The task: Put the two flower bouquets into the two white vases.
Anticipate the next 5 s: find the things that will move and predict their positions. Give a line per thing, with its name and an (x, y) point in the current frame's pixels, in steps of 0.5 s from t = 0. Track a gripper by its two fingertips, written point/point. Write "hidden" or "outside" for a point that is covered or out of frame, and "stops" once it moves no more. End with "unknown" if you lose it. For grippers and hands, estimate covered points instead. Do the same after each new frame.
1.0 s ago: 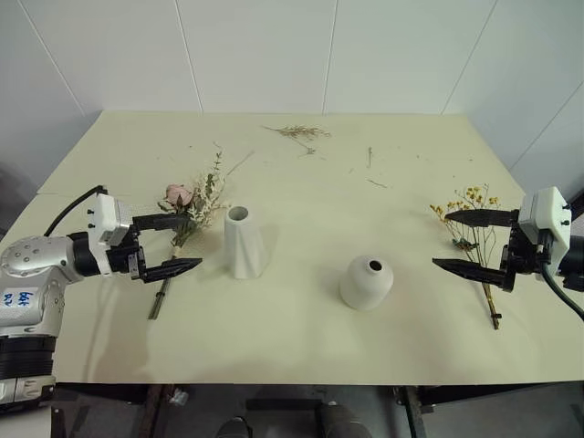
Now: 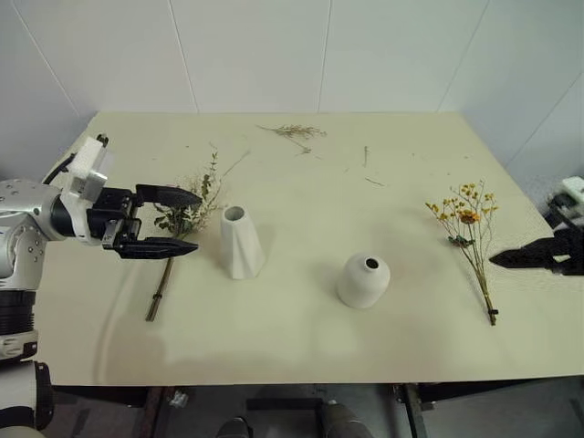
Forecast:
yellow flower bouquet: (473, 241) (473, 241) (473, 241) (495, 169) (522, 80) (506, 79) (476, 110) (447, 141) (435, 155) (412, 180) (389, 195)
left gripper: (202, 200)/(198, 246) (192, 203)/(192, 255) (190, 193)/(192, 248) (190, 189)/(191, 240) (189, 187)/(191, 233) (197, 196)/(196, 242) (202, 203)/(201, 249) (206, 208)/(205, 254) (206, 206)/(205, 251) (206, 205)/(205, 249) (182, 206)/(190, 244)
right gripper: (489, 259)/(493, 261) (464, 269)/(473, 273) (474, 277)/(480, 279) (471, 220)/(476, 223) (466, 146)/(470, 152) (440, 154)/(442, 160) (413, 189)/(413, 194) (390, 219)/(387, 224) (383, 227)/(380, 231) (384, 235)/(376, 246) (425, 232)/(412, 256)

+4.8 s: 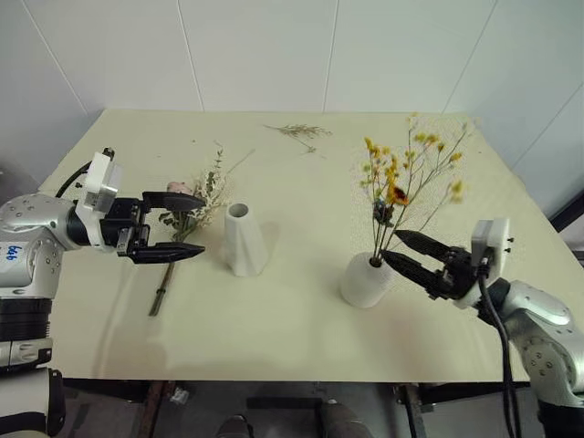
yellow flower bouquet: (396, 193) (379, 198) (381, 199) (381, 199) (381, 199) (378, 198) (379, 199) (384, 200) (390, 201) stops
pink rose and white bouquet: (185, 224) (185, 224) (185, 224) (185, 224) (187, 224) (189, 225) (187, 190) (184, 130) (181, 70) (195, 50) (210, 76)
left gripper: (206, 203)/(205, 248) (145, 210)/(166, 238) (126, 262)/(151, 279) (164, 270)/(179, 277) (185, 270)/(194, 272) (180, 261)/(187, 264) (181, 228)/(187, 231) (193, 180)/(200, 182) (206, 131)/(212, 133) (224, 111)/(231, 113) (235, 139)/(243, 141)
right gripper: (394, 232)/(381, 253) (472, 233)/(458, 260) (453, 208)/(442, 261) (455, 221)/(447, 272) (444, 233)/(439, 285) (438, 224)/(433, 282) (438, 215)/(432, 275) (438, 215)/(430, 272) (438, 215)/(428, 270) (436, 214)/(425, 266) (431, 214)/(419, 266)

